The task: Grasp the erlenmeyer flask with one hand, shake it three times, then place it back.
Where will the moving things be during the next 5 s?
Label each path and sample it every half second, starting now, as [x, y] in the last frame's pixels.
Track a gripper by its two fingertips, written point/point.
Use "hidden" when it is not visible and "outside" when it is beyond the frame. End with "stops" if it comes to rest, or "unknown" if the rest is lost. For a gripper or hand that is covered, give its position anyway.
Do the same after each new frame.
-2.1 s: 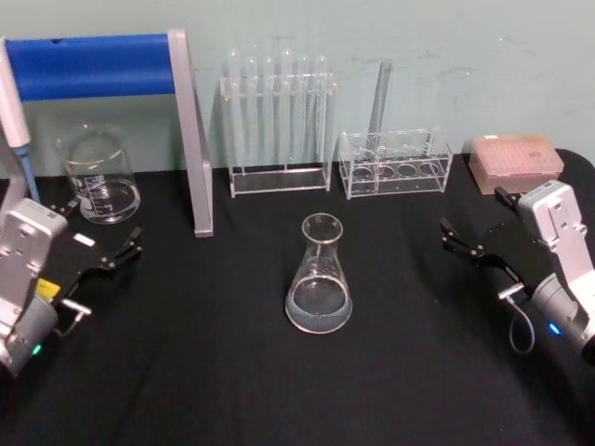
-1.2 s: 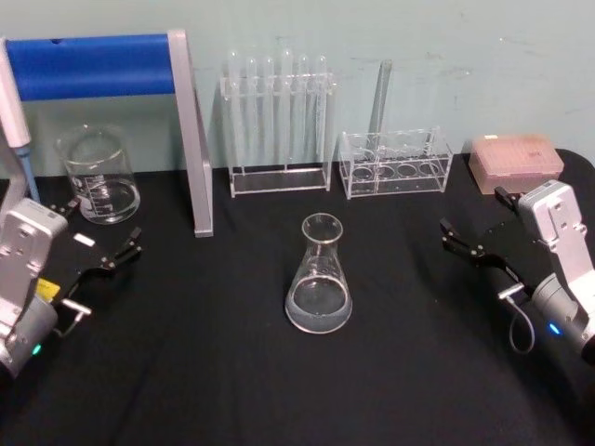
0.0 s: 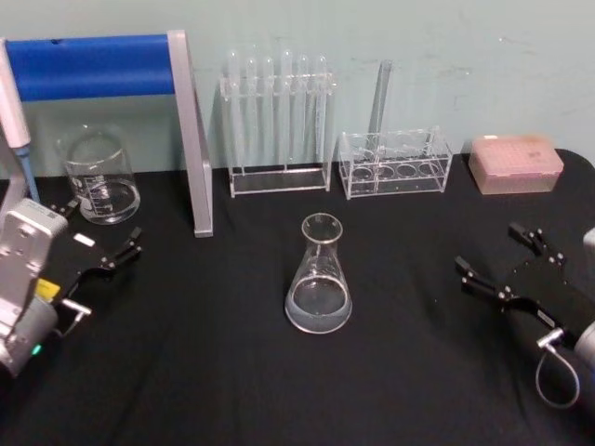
glass erlenmeyer flask: [319, 277] [319, 277] [319, 277] [319, 277] [319, 277] [319, 277] [319, 277] [320, 276] [321, 276] [322, 267] [323, 246]
robot's right gripper: [462, 262]/[513, 229] [433, 285]/[480, 251] [378, 298]/[420, 259] [336, 289]/[377, 249] [305, 271]/[346, 231] [286, 255]/[328, 218] [285, 253]/[327, 216] [291, 245]/[319, 221] [296, 242]/[315, 225] [299, 235]/[318, 219] [299, 206]/[320, 188]

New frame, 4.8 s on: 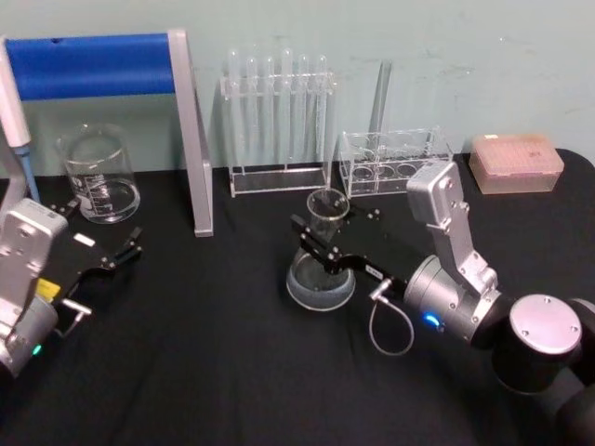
glass erlenmeyer flask: [323, 253] [325, 237] [298, 244] [247, 280] [249, 273] [314, 226] [316, 222] [298, 231] [280, 240] [244, 272] [274, 249]
robot's right gripper: [298, 217]/[318, 200] [302, 195]/[323, 177] [278, 201]/[298, 182] [213, 244]/[232, 221] [210, 244]/[228, 221] [294, 182]/[315, 166] [354, 156]/[376, 142] [324, 166]/[346, 151] [255, 200]/[275, 182] [214, 235]/[233, 214] [248, 210]/[268, 191]

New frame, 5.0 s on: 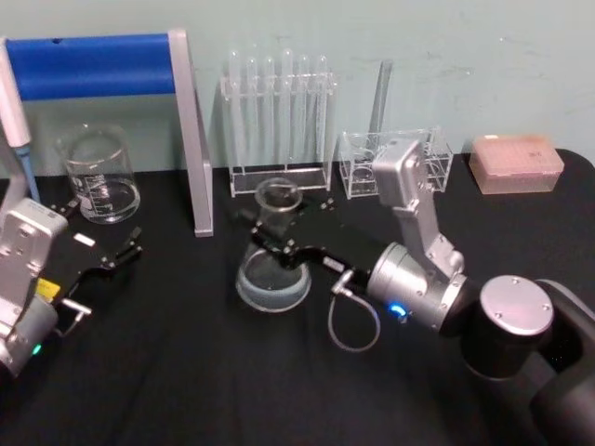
glass erlenmeyer flask: [274, 249] [342, 208] [378, 192] [342, 205] [305, 217] [263, 246] [244, 269] [283, 235] [334, 210] [372, 194] [371, 195]
robot's right gripper: [248, 210]/[268, 191] [319, 169]/[340, 155] [359, 153]/[381, 140] [335, 158]/[357, 145] [284, 174]/[306, 157] [233, 209]/[253, 189] [210, 233]/[228, 210] [254, 198]/[274, 179] [315, 166]/[336, 151] [358, 152]/[380, 139] [354, 154]/[377, 141]

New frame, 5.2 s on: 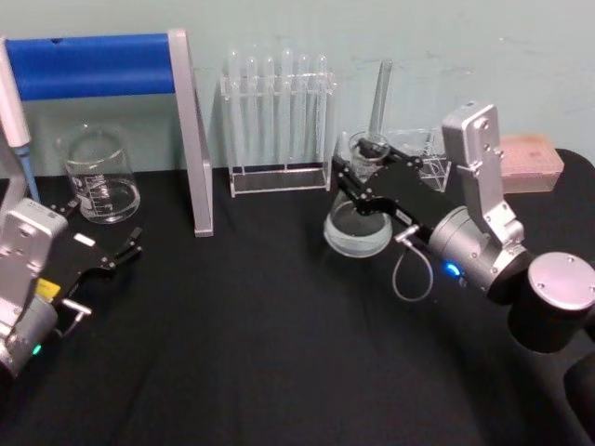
glass erlenmeyer flask: [361, 198] [328, 214] [313, 228] [309, 247] [306, 262] [305, 268] stops
robot's right gripper: [338, 159]/[361, 145] [299, 177]/[320, 161] [288, 189]/[309, 173] [282, 210]/[302, 194] [279, 227]/[299, 211] [279, 232]/[298, 216] [279, 236]/[298, 220] [278, 237]/[298, 222] [272, 243]/[303, 218] [267, 248]/[310, 214] [270, 249]/[313, 215]

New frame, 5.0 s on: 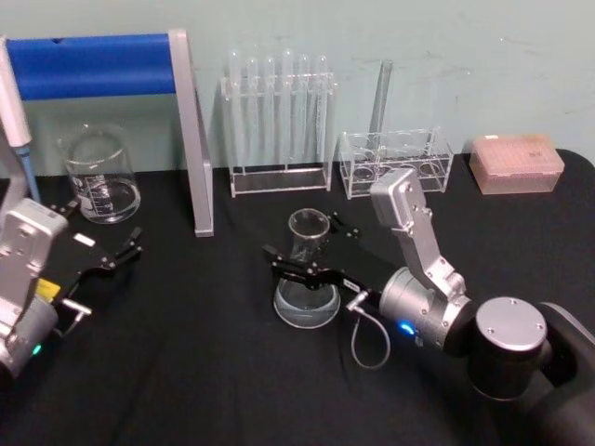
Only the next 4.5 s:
robot's right gripper: [270, 249]/[313, 215] [293, 273]/[336, 239] [330, 289]/[374, 252] [388, 237]/[439, 211] [393, 208]/[446, 183] stops

